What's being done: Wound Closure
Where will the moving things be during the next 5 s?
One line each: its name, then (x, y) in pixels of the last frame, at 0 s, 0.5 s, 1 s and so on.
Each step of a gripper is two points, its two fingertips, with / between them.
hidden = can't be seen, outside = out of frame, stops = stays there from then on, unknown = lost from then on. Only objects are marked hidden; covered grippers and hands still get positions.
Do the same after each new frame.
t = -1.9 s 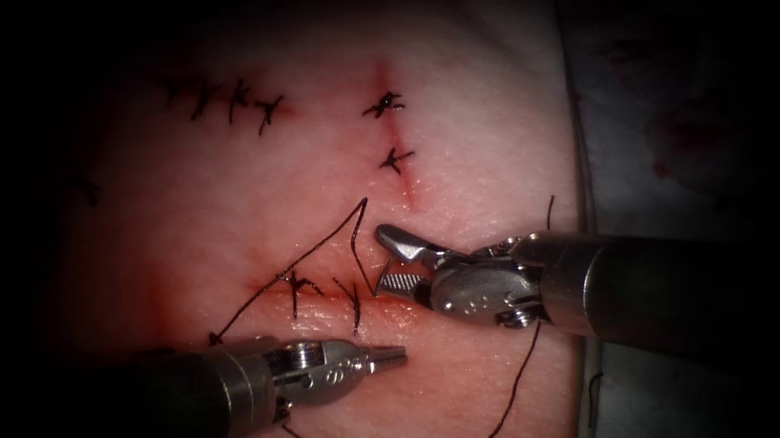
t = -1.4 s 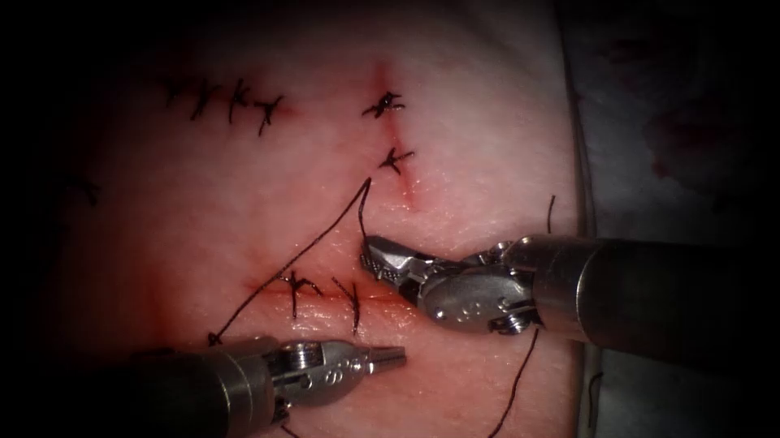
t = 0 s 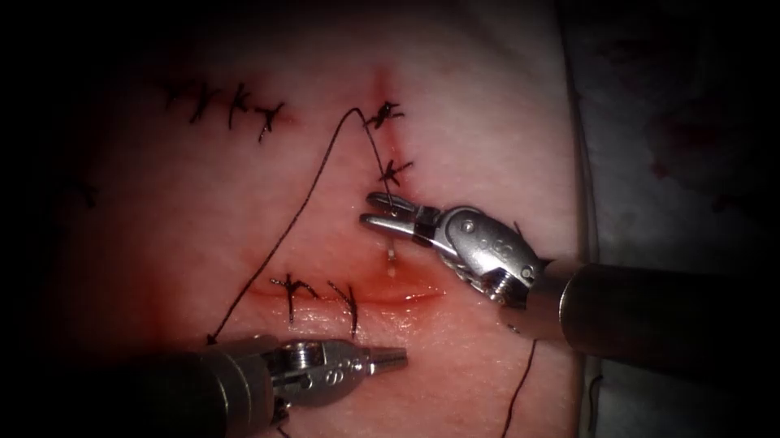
curved suture needle: (392, 236) (393, 232) (394, 227) (395, 235) (400, 241) (411, 242) (423, 245) (423, 247) (421, 247) (416, 246) (412, 246)
black suture thread: (299, 246) (301, 245) (304, 244) (305, 251) (305, 255) (312, 253) (331, 258) (331, 260) (327, 260) (319, 257) (310, 255)
right gripper: (367, 197)/(361, 219) (372, 196)/(367, 213) (378, 195)/(373, 208) (381, 213)/(376, 224) (383, 216)/(374, 234) (389, 190)/(372, 243) (423, 208)/(429, 271) (438, 228)/(451, 292) (402, 205)/(411, 267) (397, 209)/(400, 255) (392, 213)/(389, 243)

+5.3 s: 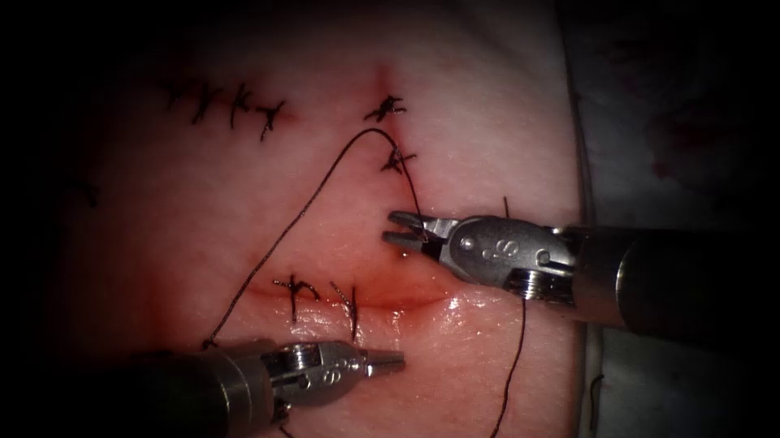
curved suture needle: (409, 246) (416, 244) (422, 241) (427, 239) (429, 237) (428, 237) (421, 237) (414, 237) (408, 238) (413, 239) (416, 241)
black suture thread: (305, 253) (322, 261) (339, 269) (353, 274) (349, 268) (339, 267) (327, 265) (314, 262) (304, 259) (307, 257) (314, 260)
left gripper: (403, 355)/(405, 366) (391, 325)/(401, 361) (379, 295)/(398, 356) (372, 277)/(395, 351) (379, 309)/(394, 353) (371, 337)/(383, 374) (374, 340)/(385, 374) (377, 344)/(387, 375) (379, 347)/(389, 376) stops
right gripper: (389, 215)/(383, 236) (417, 218)/(413, 256) (444, 220)/(444, 277) (472, 220)/(474, 290) (477, 206)/(482, 271) (409, 180)/(417, 240) (397, 192)/(400, 239) (384, 204)/(384, 238) (378, 212)/(372, 234) (400, 212)/(386, 229) (420, 216)/(400, 247)

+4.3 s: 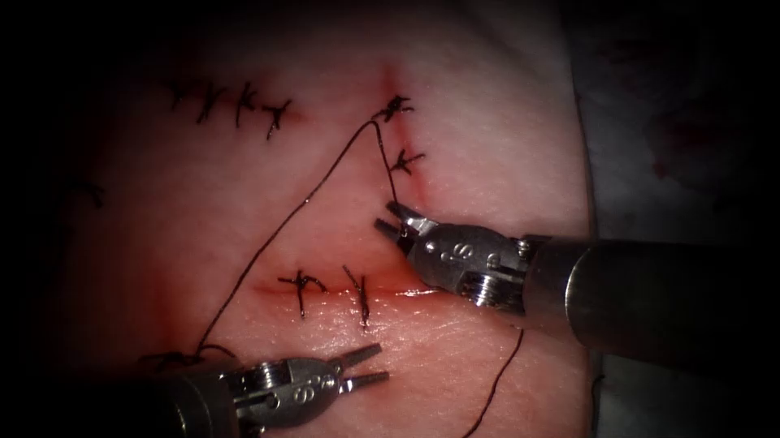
curved suture needle: (407, 238) (423, 241) (406, 241) (401, 237) (402, 235) (408, 232) (413, 228) (409, 218) (391, 212) (377, 221) (375, 223)
black suture thread: (301, 255) (317, 259) (311, 260) (307, 259) (307, 258) (311, 255) (315, 252) (317, 244) (305, 240) (297, 248) (295, 252)
left gripper: (379, 347)/(389, 376) (379, 349)/(386, 376) (379, 350)/(386, 376) (389, 346)/(394, 369) (401, 340)/(405, 358) (411, 333)/(414, 346) (418, 328)/(420, 336) (410, 328)/(413, 337) (402, 328)/(403, 338) (389, 345)/(390, 354) (393, 344)/(394, 353)
right gripper: (389, 204)/(375, 223) (418, 223)/(402, 238) (423, 207)/(397, 259) (418, 219)/(408, 277) (402, 227)/(395, 274) (399, 219)/(392, 247) (396, 210)/(389, 224) (392, 199)/(385, 213) (379, 190)/(371, 206) (399, 173)/(369, 214) (405, 179)/(366, 225)

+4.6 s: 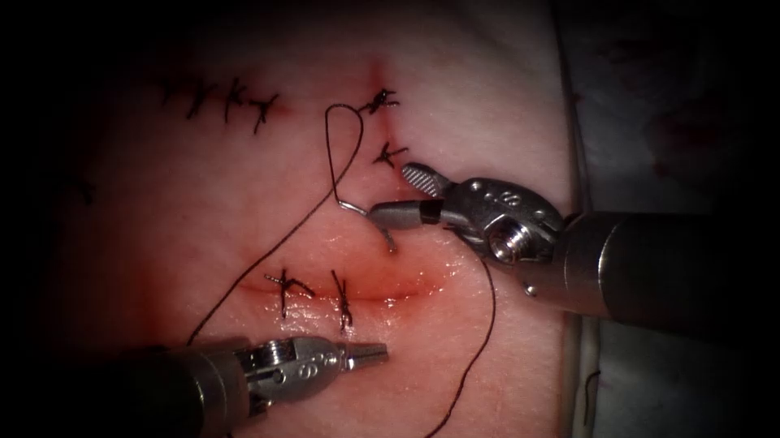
curved suture needle: (374, 223) (376, 223) (378, 224) (385, 228) (392, 230) (397, 218) (395, 216) (390, 220) stops
black suture thread: (295, 249) (295, 252) (296, 255) (302, 256) (308, 256) (313, 244) (311, 243) (307, 247) stops
left gripper: (386, 348)/(388, 358) (394, 343)/(396, 352) (401, 338)/(402, 347) stops
right gripper: (403, 169)/(368, 215) (405, 181)/(365, 227) (404, 193)/(364, 235) (388, 203)/(368, 232) (375, 209)/(371, 226) (374, 196)/(372, 214) (381, 194)/(367, 228) (393, 194)/(359, 248) (405, 180)/(363, 230) (404, 188)/(368, 232) (384, 193)/(365, 214)

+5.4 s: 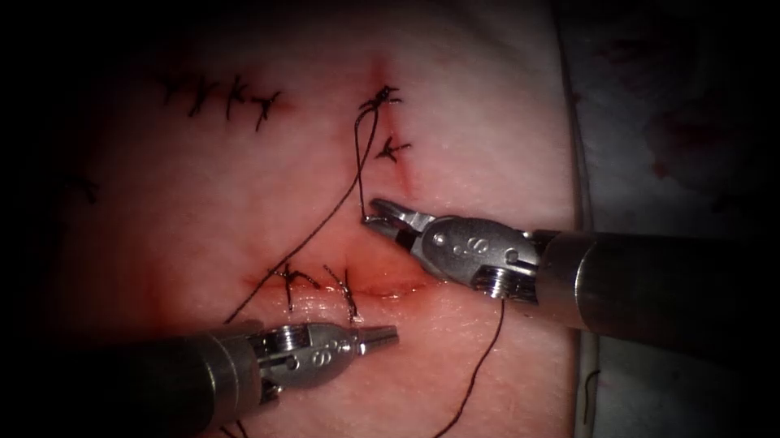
curved suture needle: (388, 226) (393, 219) (399, 212) (406, 211) (396, 209) (402, 211) (408, 213) (400, 214) stops
left gripper: (397, 330)/(399, 339) (399, 329)/(400, 339) (401, 328)/(402, 338) (411, 327)/(412, 337) (396, 331)/(397, 341) (405, 324)/(406, 334) (414, 316)/(414, 327) (398, 315)/(399, 325) (381, 314)/(384, 324) (378, 295)/(381, 303) (385, 303)/(386, 313)
right gripper: (372, 201)/(363, 220) (375, 195)/(369, 212) (379, 190)/(374, 204) (386, 191)/(381, 207) (375, 189)/(372, 206) (385, 192)/(380, 209) (394, 196)/(389, 212) (386, 196)/(381, 212) (378, 197)/(373, 213) (380, 194)/(375, 210) (380, 202)/(375, 218)

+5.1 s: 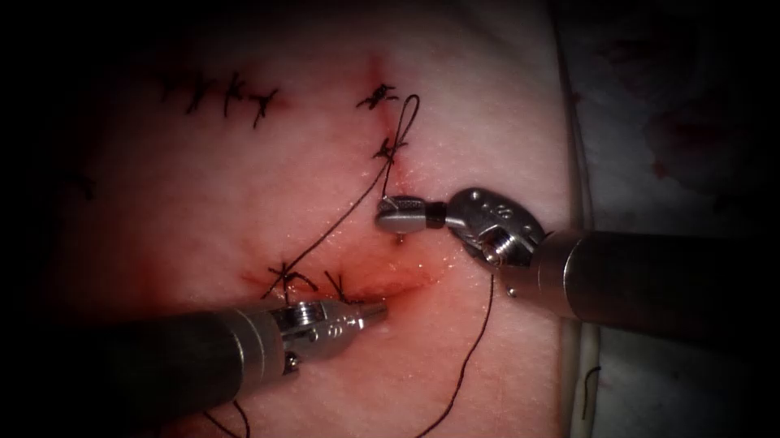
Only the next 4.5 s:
curved suture needle: (396, 219) (385, 218) (370, 219) (362, 224) (359, 227) (357, 235) (356, 239) (354, 239) stops
black suture thread: (318, 247) (309, 245) (295, 245) (289, 248) (289, 251) stops
left gripper: (386, 307)/(388, 316) (378, 311)/(379, 321) (364, 315)/(366, 325) (360, 318)/(361, 327) (360, 318)/(361, 327) (361, 317)/(362, 327) (361, 316)/(362, 326) (359, 318)/(360, 327) stops
right gripper: (380, 204)/(375, 220) (368, 200)/(363, 216) (351, 200)/(347, 213) (348, 199)/(344, 213) (355, 193)/(350, 213) (399, 189)/(379, 219) (390, 198)/(358, 241) (357, 206)/(329, 244) (341, 206)/(324, 229) (327, 205)/(315, 224)

